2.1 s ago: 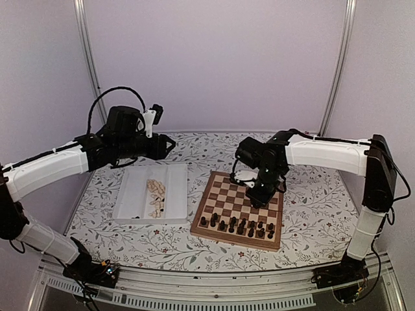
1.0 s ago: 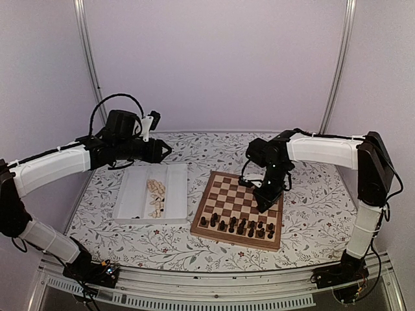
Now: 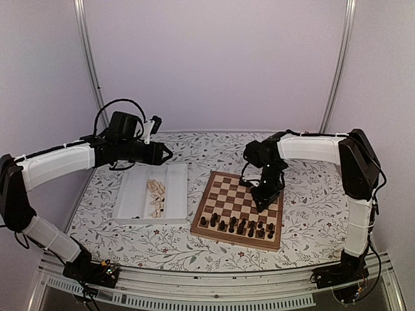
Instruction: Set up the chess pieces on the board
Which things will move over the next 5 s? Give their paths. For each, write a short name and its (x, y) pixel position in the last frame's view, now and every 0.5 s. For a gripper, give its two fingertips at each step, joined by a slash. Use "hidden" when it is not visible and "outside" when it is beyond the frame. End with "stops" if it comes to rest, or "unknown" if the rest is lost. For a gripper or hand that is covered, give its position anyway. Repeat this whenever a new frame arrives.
black pawn: (260, 210) (259, 207) (240, 196) (226, 208) (225, 214) (226, 217) stops
robot's left gripper: (162, 154)/(172, 155) (161, 155)/(171, 155) (159, 154)/(168, 154) (157, 152)/(167, 152) (156, 152)/(166, 152) (156, 152)/(165, 152) (156, 152)/(165, 152) (156, 152)/(165, 152) (155, 152)/(164, 152) (134, 152)/(147, 152) (125, 204)/(137, 203)
robot's right gripper: (260, 211)/(264, 208) (260, 207)/(261, 205) (239, 195)/(241, 194) (225, 208)/(226, 206) (226, 214)/(227, 213) (226, 216)/(227, 215) (225, 218)/(227, 216) (224, 219)/(227, 216) (223, 219)/(227, 215) (244, 166)/(259, 153) (262, 158)/(284, 146)

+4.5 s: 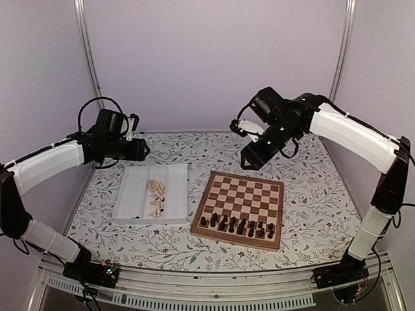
black pawn: (136, 218) (134, 218) (133, 219) (131, 219) (130, 220) hidden hidden hidden (124, 203) stops
white plastic tray: (152, 193) (152, 194) (152, 194) (152, 195) (152, 196) (152, 201) stops
robot's left gripper: (135, 150)/(149, 151) (126, 201)/(138, 200) (127, 221)/(139, 221) (128, 218)/(134, 219) (121, 216)/(131, 217) (130, 232)/(141, 232) (129, 226)/(140, 226) (129, 207)/(141, 208) (124, 203)/(137, 205) (121, 198)/(134, 200) (124, 200)/(132, 201)
robot's right gripper: (242, 169)/(254, 158) (264, 157)/(286, 145) (244, 174)/(262, 162) (240, 174)/(257, 162) (239, 177)/(257, 165) (238, 178)/(254, 167) (237, 179)/(252, 168) (236, 182)/(251, 171) (235, 185)/(249, 175) (234, 187)/(247, 177) (233, 189)/(245, 180)

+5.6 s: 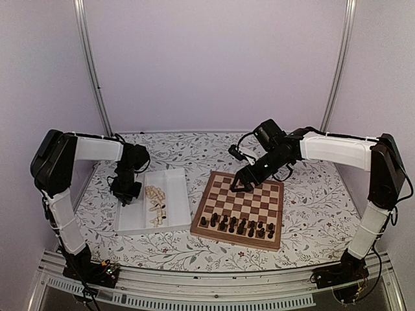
black pawn: (124, 203) (131, 196) (166, 177) (189, 165) (202, 160) (203, 163) (206, 169) (214, 189) (218, 209) (216, 217) (215, 219)
robot's left gripper: (125, 203)/(128, 204) (131, 194)/(135, 194) (167, 175)/(170, 174) (197, 157)/(199, 155) (202, 158)/(204, 156) (204, 163)/(205, 161) (201, 167)/(206, 164) (190, 170)/(193, 177) (200, 200)/(198, 212) (209, 209)/(205, 219) (214, 211)/(210, 220)
robot's right gripper: (232, 190)/(244, 182) (232, 185)/(244, 177) (222, 180)/(234, 171) (196, 182)/(210, 172) (196, 168)/(210, 160) (200, 168)/(206, 165) (204, 170)/(205, 170) (215, 192)/(216, 191) (222, 215)/(222, 214) (219, 224)/(220, 223) (217, 226)/(218, 225)

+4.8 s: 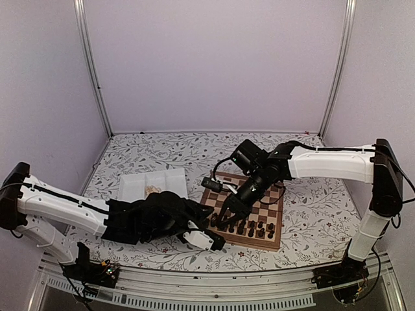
black pawn: (215, 219) hidden hidden (214, 176) (217, 175) (217, 175) (214, 173) (209, 183) (205, 204) (206, 210) (206, 214)
robot's left gripper: (212, 209)/(208, 220) (214, 215)/(212, 219) (203, 185)/(204, 190) (214, 175)/(215, 179) (218, 177)/(218, 181) (218, 177)/(219, 181) (205, 158)/(214, 178) (142, 114)/(169, 129) (163, 126)/(187, 139) stops
robot's right gripper: (218, 225)/(218, 224) (216, 224)/(216, 224) (223, 194)/(235, 186) (233, 164)/(242, 156) (217, 176)/(220, 166) (214, 177)/(215, 173) (213, 169)/(214, 167) (208, 186)/(209, 184) (204, 203)/(205, 202) (204, 209)/(205, 208) (204, 212)/(205, 211)

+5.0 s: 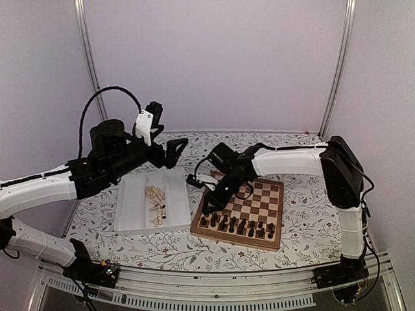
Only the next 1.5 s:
robot's left gripper: (163, 127)/(187, 140) (163, 128)/(187, 141) (164, 129)/(188, 142) (152, 116)/(177, 126)
robot's right gripper: (204, 212)/(205, 211) (205, 214)/(206, 212) (202, 209)/(206, 204) (237, 160)/(248, 150)

